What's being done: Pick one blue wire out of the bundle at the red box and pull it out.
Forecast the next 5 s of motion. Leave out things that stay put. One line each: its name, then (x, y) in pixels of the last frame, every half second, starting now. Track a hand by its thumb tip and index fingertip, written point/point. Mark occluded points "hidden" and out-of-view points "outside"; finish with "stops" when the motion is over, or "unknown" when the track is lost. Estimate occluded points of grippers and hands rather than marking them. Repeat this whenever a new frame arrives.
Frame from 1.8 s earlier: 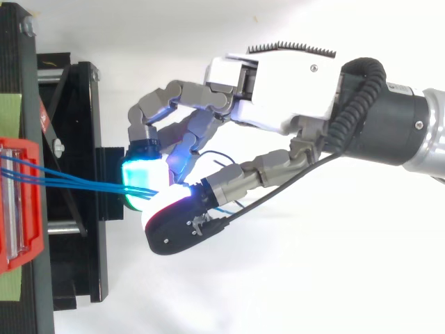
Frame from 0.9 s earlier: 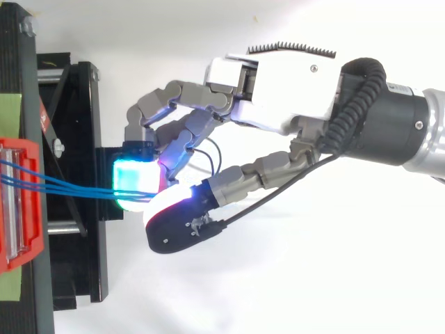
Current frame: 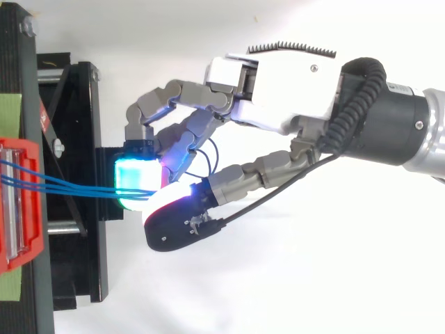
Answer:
blue wire: (111, 196) (111, 195) (113, 193) stops
robot hand: (146, 227)/(138, 209) (144, 224)/(138, 207) (143, 224)/(139, 207) (142, 222)/(141, 208) (143, 224)/(143, 208) (147, 233)/(142, 209) (143, 227)/(140, 210) (139, 217)/(140, 209) (140, 220)/(139, 209) (141, 220)/(138, 209) (140, 214)/(137, 206)

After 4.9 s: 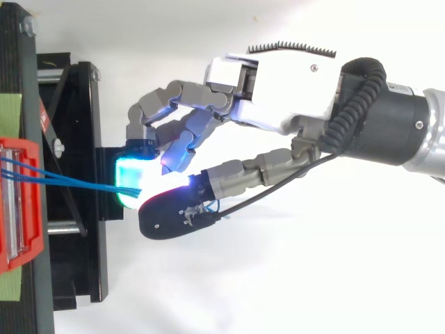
blue wire: (115, 187) (115, 185) (115, 182) (115, 179) (115, 176) (115, 173) (115, 179) (115, 182) (115, 184) stops
blue wire: (113, 189) (113, 187) (113, 185) (113, 182) (113, 180) (113, 180) (113, 184) (113, 187) (113, 191) stops
blue wire: (113, 191) (113, 188) (113, 186) (113, 184) (113, 182) (113, 181) (113, 186) (113, 189) (112, 191) (111, 194) (110, 197)
robot hand: (140, 214)/(138, 207) (140, 212)/(136, 203) (139, 207)/(136, 200) (137, 200)/(136, 198) (136, 193)/(136, 195) (135, 192)/(136, 194) (139, 205)/(137, 199) (148, 215)/(131, 199) (151, 228)/(127, 200) (151, 228)/(128, 201) (151, 224)/(130, 202)

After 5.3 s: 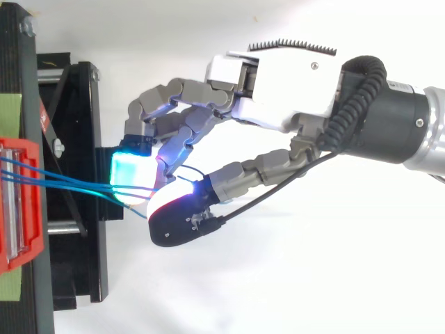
robot hand: (150, 222)/(131, 202) (147, 218)/(133, 202) (147, 216)/(134, 201) (155, 233)/(133, 202) (139, 206)/(135, 202) (137, 202)/(136, 202) (140, 212)/(136, 203) (143, 219)/(138, 204) (142, 215)/(139, 206) (143, 214)/(140, 206) (144, 208)/(140, 200)

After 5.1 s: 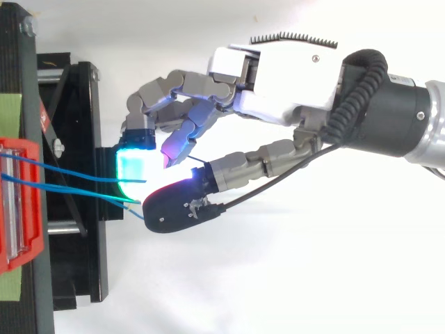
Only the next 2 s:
blue wire: (115, 180) (117, 174) (119, 167) (120, 169) (120, 170)
blue wire: (110, 198) (100, 194) (91, 189) stops
blue wire: (108, 200) (99, 199) (91, 198) stops
robot hand: (145, 207)/(140, 199) (158, 201)/(153, 192) (172, 195)/(166, 184) (175, 199)/(169, 187) (175, 200)/(170, 188)

